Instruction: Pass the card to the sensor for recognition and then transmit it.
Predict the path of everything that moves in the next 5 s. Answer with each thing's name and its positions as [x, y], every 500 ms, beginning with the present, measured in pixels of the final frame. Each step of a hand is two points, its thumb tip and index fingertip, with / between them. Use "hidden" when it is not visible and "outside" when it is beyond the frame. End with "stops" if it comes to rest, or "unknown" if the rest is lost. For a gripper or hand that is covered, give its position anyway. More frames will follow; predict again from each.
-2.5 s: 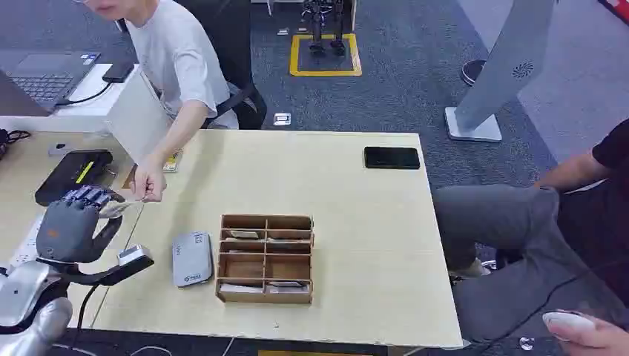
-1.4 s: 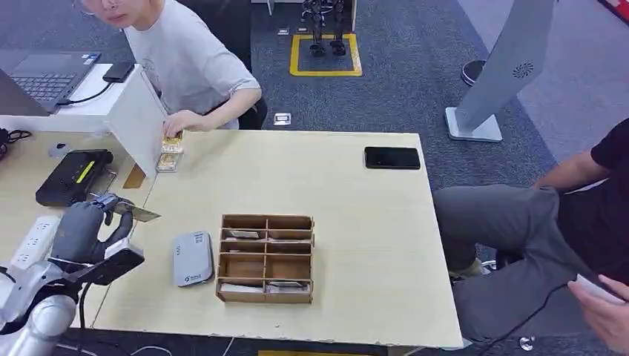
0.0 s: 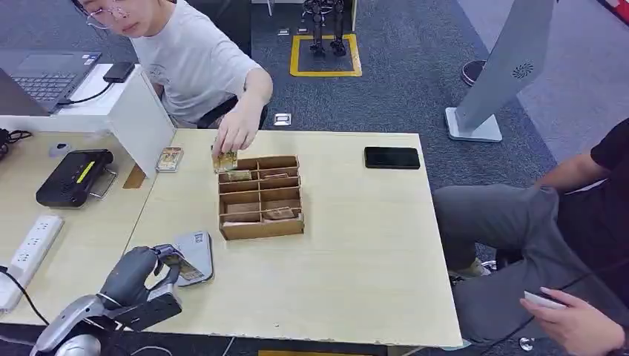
gold printed card: [183, 266] [184, 264] [182, 260] [176, 255] [169, 253] [169, 254] [171, 255] [175, 259] [180, 263] [183, 266] [185, 266]
gold printed card: [225, 159] [235, 212] hidden [242, 221] [245, 235] [253, 264] [256, 275] stops
wooden compartment organizer: [260, 198] [260, 198] [260, 198] [260, 198] [266, 211] [276, 237] [280, 248] stops
white handheld controller: [546, 304] [538, 317] [533, 331] [528, 338] [524, 339] [524, 335] [520, 329] [515, 329] [509, 328] [511, 325] [535, 310]
grey five-fingered robot hand: [177, 265]/[182, 256] [178, 263]/[181, 253] [176, 260]/[179, 249] [171, 256]/[171, 245] [164, 256]/[161, 243] [164, 257]/[161, 244] [166, 259]/[164, 246] [171, 264]/[170, 251] [175, 268]/[177, 256] [178, 271]/[181, 260] [180, 270]/[182, 259]
right hand in image of person in white: [224, 148]/[214, 155] [228, 212]/[227, 223] [230, 216]/[235, 231] [228, 191]/[228, 202] [226, 170]/[229, 177] [235, 196]/[256, 203] [232, 208]/[251, 219] [214, 217]/[229, 226] [196, 227]/[206, 233] [186, 231]/[196, 236] [187, 228]/[210, 234]
hand of person in black: [542, 290]/[520, 301] [532, 304]/[514, 319] [525, 318]/[510, 335] [520, 325]/[506, 343] [515, 326]/[502, 344] [516, 321]/[502, 338] [513, 316]/[498, 332] [508, 316]/[493, 332] [502, 315]/[489, 332] [505, 312]/[491, 327] [531, 296]/[510, 308]

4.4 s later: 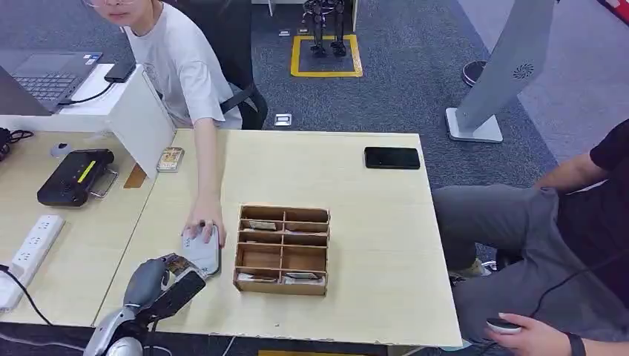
gold printed card: [183, 266] [184, 267] [192, 265] [187, 249] [184, 241] [182, 247] [180, 253] [183, 256] [185, 260] [185, 259] [183, 250]
grey card reader: [200, 251] [200, 253] [200, 254] [200, 254] [200, 255] [200, 257] [199, 259] [199, 263] stops
white handheld controller: [506, 327] [532, 313] [546, 297] [518, 304] [499, 309] [493, 313] [488, 318] [486, 323] [485, 323] [535, 269] [611, 204]
grey five-fingered robot hand: [178, 271]/[181, 260] [179, 271]/[182, 260] [184, 266]/[184, 255] [181, 251]/[179, 239] [178, 244]/[175, 231] [177, 249]/[174, 237] [177, 254]/[174, 243] [181, 257]/[182, 245] [184, 259]/[188, 248] [184, 258]/[188, 248] [181, 249]/[184, 239]
right hand in image of person in white: [186, 232]/[193, 237] [187, 228]/[210, 234] [187, 229]/[210, 236] [192, 222]/[220, 230] [194, 221]/[225, 230] [189, 229]/[224, 236] [186, 236]/[222, 242] stops
hand of person in black: [499, 315]/[486, 331] [528, 299]/[507, 312] [543, 282]/[520, 295] [512, 290]/[494, 304] [492, 297]/[477, 311] [487, 301]/[474, 315] [483, 306]/[470, 320] [480, 310]/[468, 325] [480, 310]/[467, 325] [535, 260]/[512, 265] [613, 197]/[592, 201]

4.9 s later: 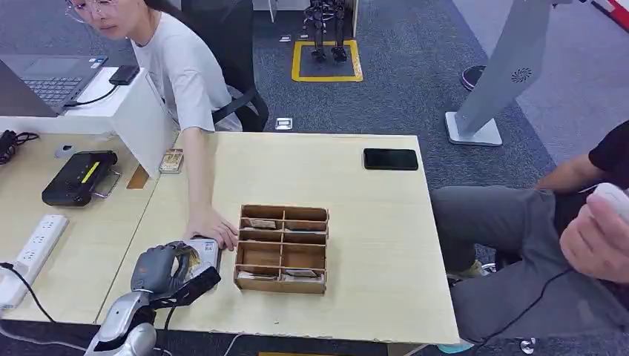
gold printed card: [185, 259] [178, 214] [127, 136] [54, 56] [41, 53] [72, 75] [87, 82] [132, 120] [165, 148] hidden hidden
white handheld controller: [611, 204] hidden hidden [600, 194] [564, 197] [566, 201] [576, 208] hidden hidden [614, 233] [584, 237]
grey five-fingered robot hand: [184, 258]/[188, 247] [172, 216]/[171, 206] [119, 140]/[110, 129] [47, 61]/[31, 50] [30, 59]/[16, 48] [58, 78]/[45, 67] [81, 89]/[64, 69] [101, 103]/[53, 47] [150, 161]/[104, 83] [207, 248]/[203, 179] [213, 282]/[222, 222]
right hand in image of person in white: [186, 239]/[222, 246] [187, 237]/[224, 244] [183, 235]/[223, 241] [151, 162]/[173, 187] [89, 59]/[74, 81] [95, 84]/[87, 88] [105, 94]/[100, 98] [145, 122]/[140, 129] [172, 140]/[168, 150] stops
hand of person in black: [611, 197]/[589, 200] [621, 197]/[605, 206] [625, 193]/[614, 205] [591, 189]/[581, 201] [542, 190]/[535, 209] [542, 194]/[536, 214] [550, 202]/[545, 221] [595, 212]/[590, 230] [625, 219]/[621, 237] [608, 223]/[608, 242] [573, 230]/[577, 247]

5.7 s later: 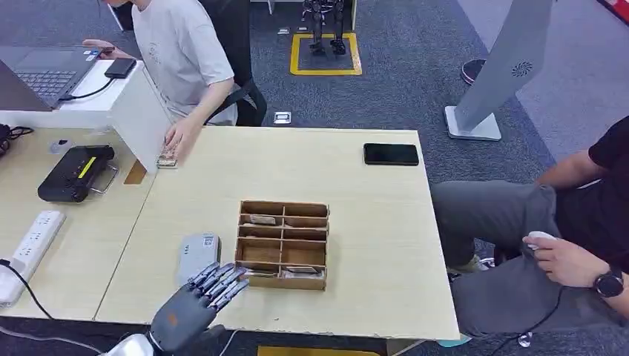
gold printed card: [258, 271] [258, 271] [258, 271] [258, 271] [258, 271] [258, 271] [258, 271] hidden hidden hidden [145, 79]
white handheld controller: [542, 242] [537, 241] [533, 241] [529, 240] [528, 241] [529, 241] [529, 242] [535, 241] hidden hidden hidden
thin dark smartphone: hidden hidden hidden hidden hidden [133, 60] [138, 54] [140, 50] hidden hidden hidden
grey five-fingered robot hand: [221, 328]/[248, 282] [232, 322]/[255, 272] [243, 315]/[261, 261] [255, 308]/[268, 251] [254, 305]/[267, 249] [262, 294]/[276, 239] [269, 272]/[273, 254] [271, 267]/[273, 260] [237, 211]/[241, 203] [194, 139]/[201, 131] [142, 66]/[150, 55]
right hand in image of person in white: [165, 143]/[165, 151] [164, 144]/[166, 153] [163, 145]/[166, 155] [162, 147]/[167, 157] [173, 150]/[174, 160] [172, 133]/[170, 154] [173, 134]/[168, 155] [176, 135]/[170, 153] [174, 134]/[168, 152] [171, 133]/[166, 150] [169, 129]/[166, 148]
left hand in image of person in white: [99, 52]/[84, 42] [101, 52]/[89, 47] [103, 52]/[94, 52] [104, 52]/[99, 57] [104, 53]/[99, 57] [121, 53]/[122, 61] [140, 41]/[132, 55] [143, 36]/[130, 52] outside outside outside
hand of person in black: [525, 239]/[535, 254] [520, 239]/[530, 253] [516, 239]/[525, 253] [511, 239]/[520, 253] [512, 241]/[520, 254] [514, 242]/[521, 255] [515, 243]/[522, 255] [537, 238]/[522, 245] outside outside outside

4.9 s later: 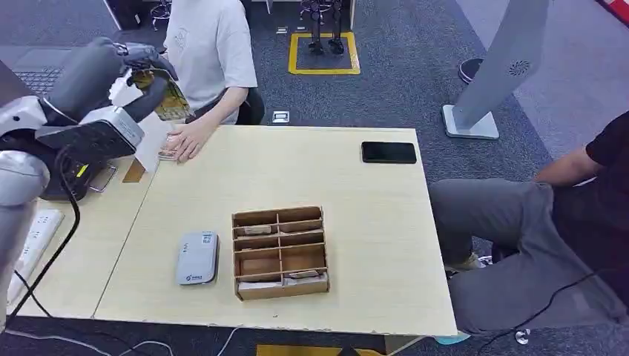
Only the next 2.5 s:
gold printed card: [162, 94] [131, 72] [103, 25] [81, 13] [80, 20] [79, 22]
white handheld controller: hidden hidden [608, 161] [603, 167] [608, 175] [612, 189]
grey five-fingered robot hand: [160, 83]/[169, 73] [127, 60]/[132, 47] [103, 17]/[99, 10] [93, 11]/[83, 2] [86, 10]/[78, 2] [84, 10]/[76, 1]
right hand in image of person in white: [169, 133]/[164, 149] [183, 83]/[178, 93] [164, 65]/[166, 88] [138, 34]/[126, 50] [127, 26]/[119, 35] [122, 26]/[115, 34]
hand of person in black: outside outside [593, 164]/[598, 190] [585, 171]/[592, 195] [590, 177]/[597, 202] [598, 183]/[603, 215]

